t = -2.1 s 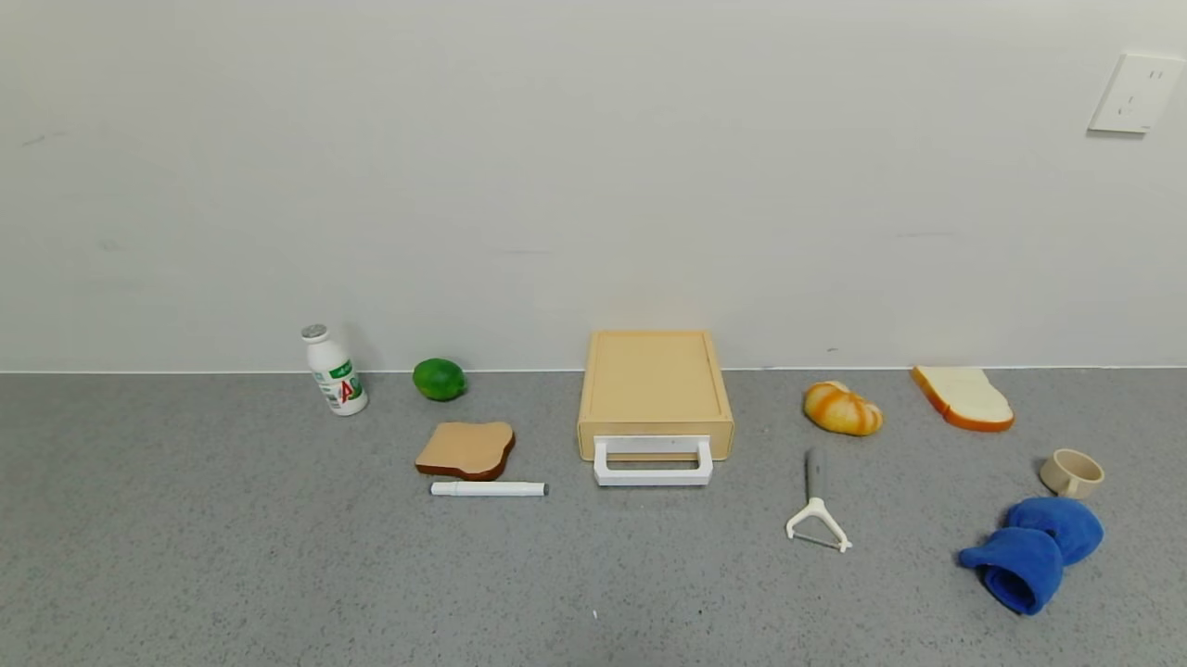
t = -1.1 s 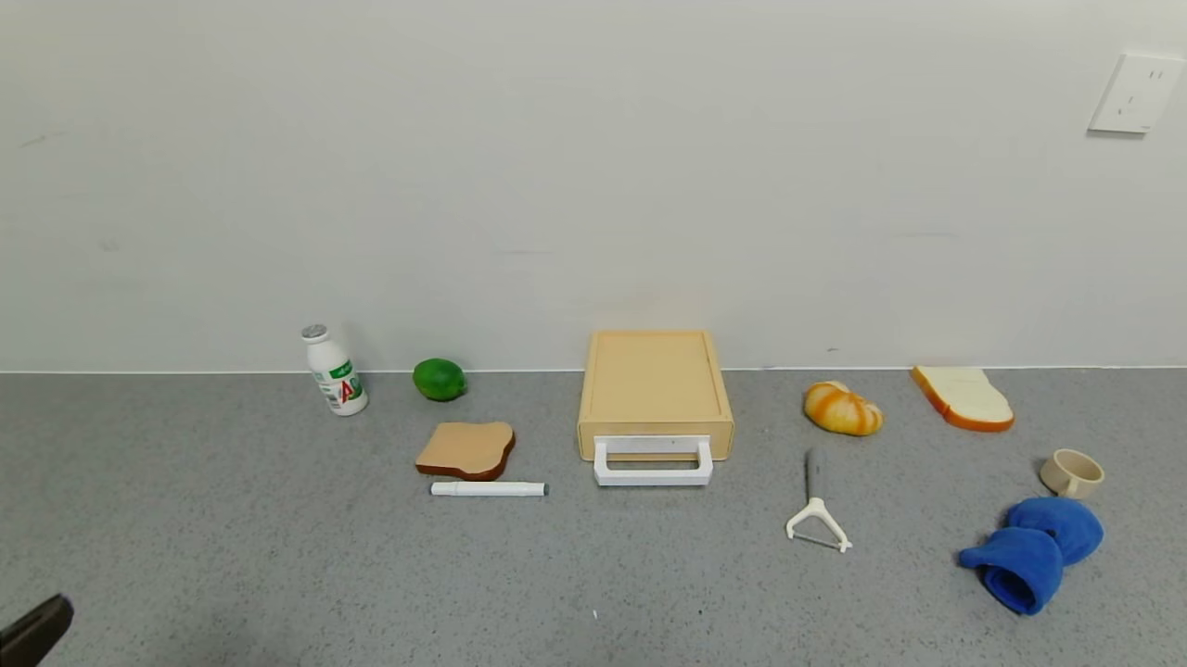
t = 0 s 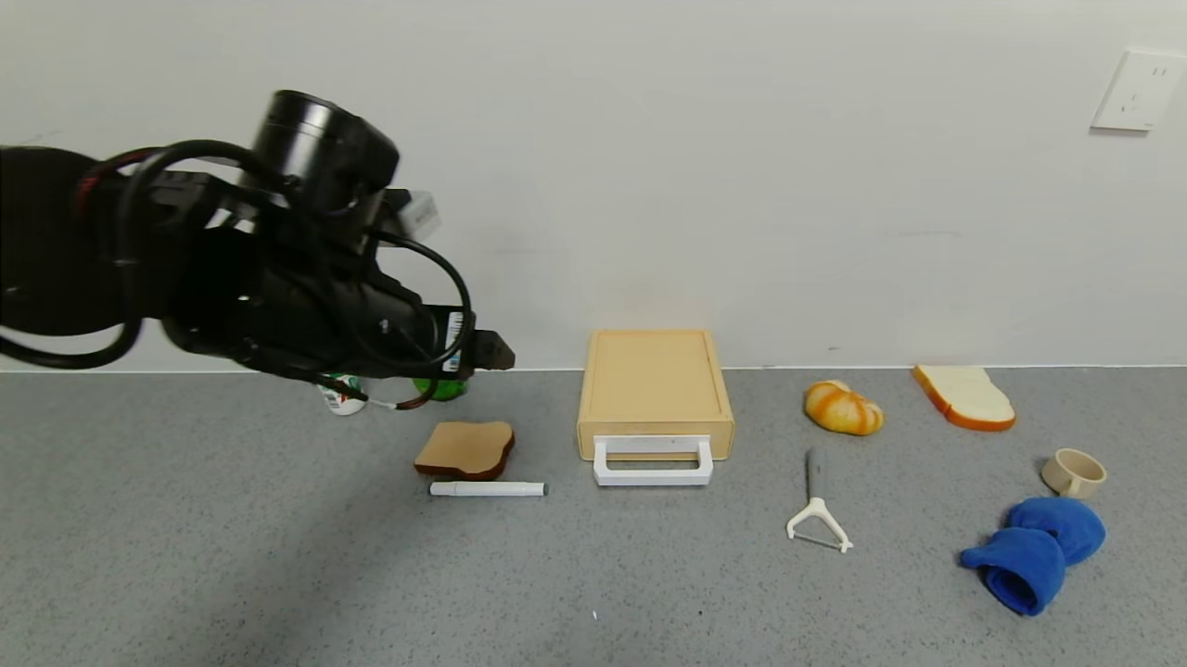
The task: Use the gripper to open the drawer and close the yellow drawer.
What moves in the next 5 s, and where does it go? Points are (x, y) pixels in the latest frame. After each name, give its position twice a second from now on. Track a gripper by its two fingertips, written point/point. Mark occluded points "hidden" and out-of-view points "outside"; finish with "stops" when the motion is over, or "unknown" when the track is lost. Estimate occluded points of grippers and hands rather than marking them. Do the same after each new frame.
yellow drawer with white handle: (655, 408) (655, 408) (655, 408) (655, 408) (655, 408) (655, 408) (655, 412) (655, 418) (655, 423) (656, 440) (659, 462)
robot's left gripper: (416, 358)/(514, 365) (534, 385)/(623, 390) (591, 421)/(676, 427) (611, 430)/(691, 429) (616, 450)/(693, 447) (619, 457)/(695, 454) (617, 459)/(693, 457) (618, 471)/(694, 471) (614, 488)/(692, 493) (614, 516)/(697, 520) (616, 547)/(704, 548)

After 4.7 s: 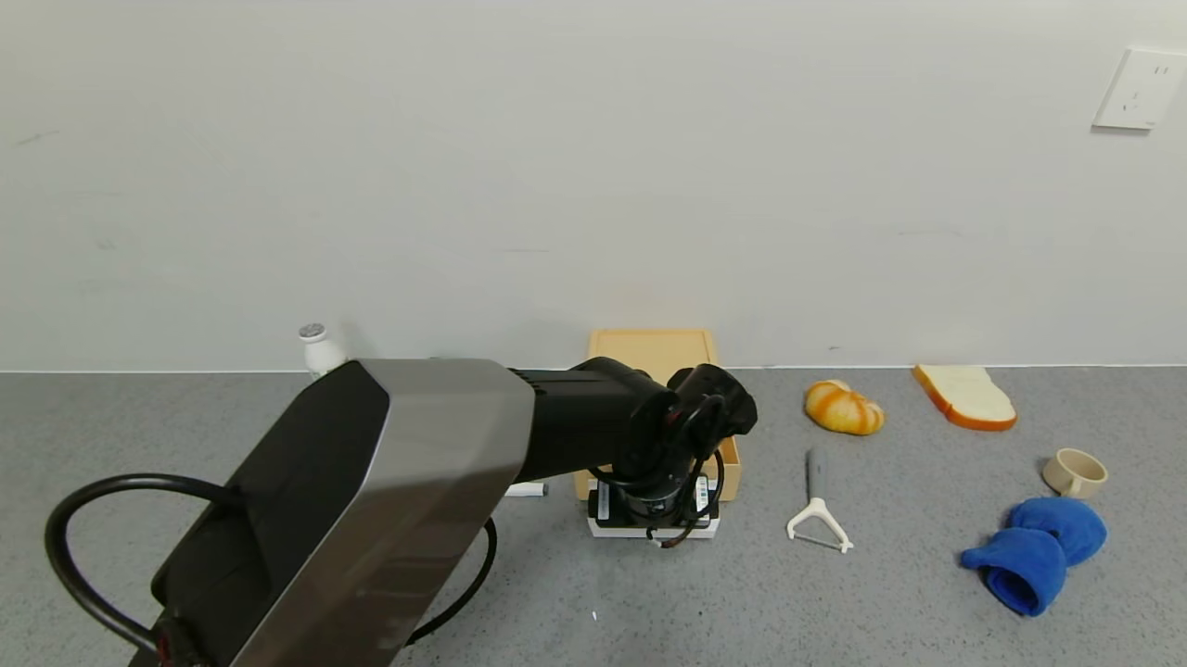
yellow drawer with white handle: (657, 446) (660, 470) (661, 483) (663, 493) stops
robot's left gripper: (613, 525)/(697, 528) (615, 557)/(705, 559) (618, 583)/(712, 586) (616, 590)/(714, 593) (608, 550)/(715, 556) (587, 435)/(703, 439) (546, 371)/(643, 367) (522, 348)/(605, 353) stops

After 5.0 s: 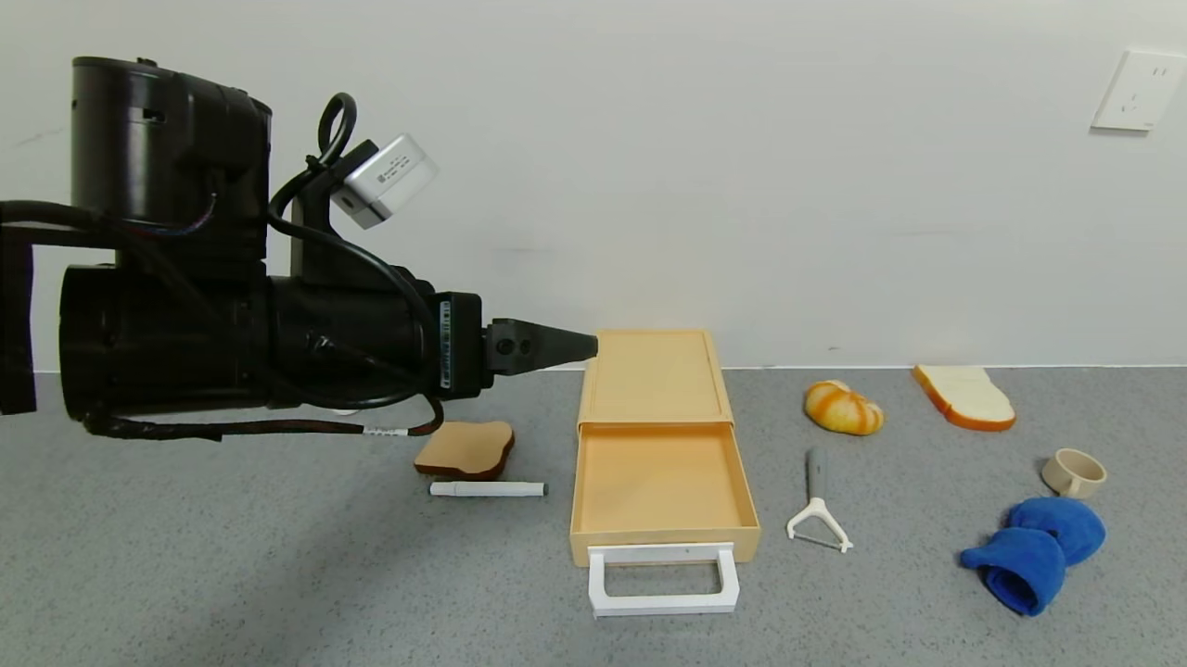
yellow drawer with white handle: (664, 502) (664, 502) (664, 502) (664, 502) (664, 502) (664, 502) (664, 502) (663, 500) (660, 488) (659, 466) (657, 447)
robot's left gripper: (515, 349)/(600, 354) (541, 376)/(652, 385) (584, 420)/(701, 420) (603, 488)/(712, 490) (609, 530)/(713, 529) (621, 556)/(722, 554) (622, 556)/(719, 553) (620, 543)/(714, 540) (621, 523)/(712, 522) (630, 498)/(717, 499) (628, 475)/(711, 477)

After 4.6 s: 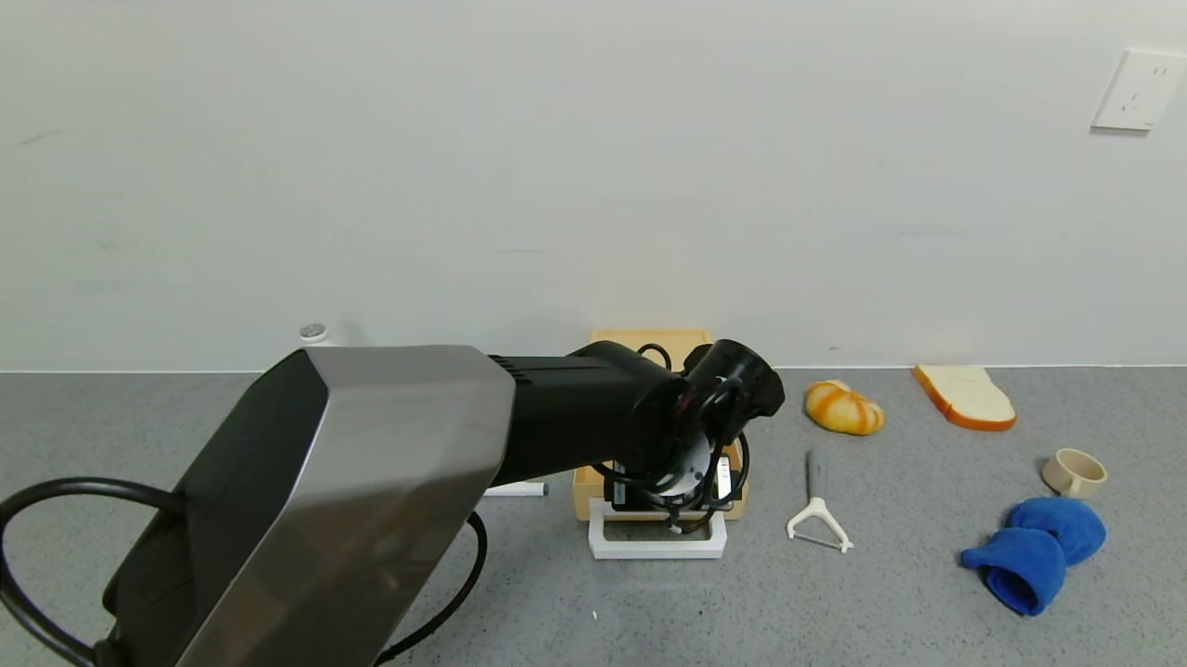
yellow drawer with white handle: (658, 461) (657, 444) (656, 426) (655, 409) stops
robot's left gripper: (631, 495)/(718, 496) (629, 469)/(711, 470) (634, 445)/(714, 448) (636, 428)/(713, 432) (633, 430)/(710, 434) (606, 382)/(695, 391) (553, 303)/(659, 316) (431, 271)/(552, 297) (113, 333)/(230, 405) outside outside

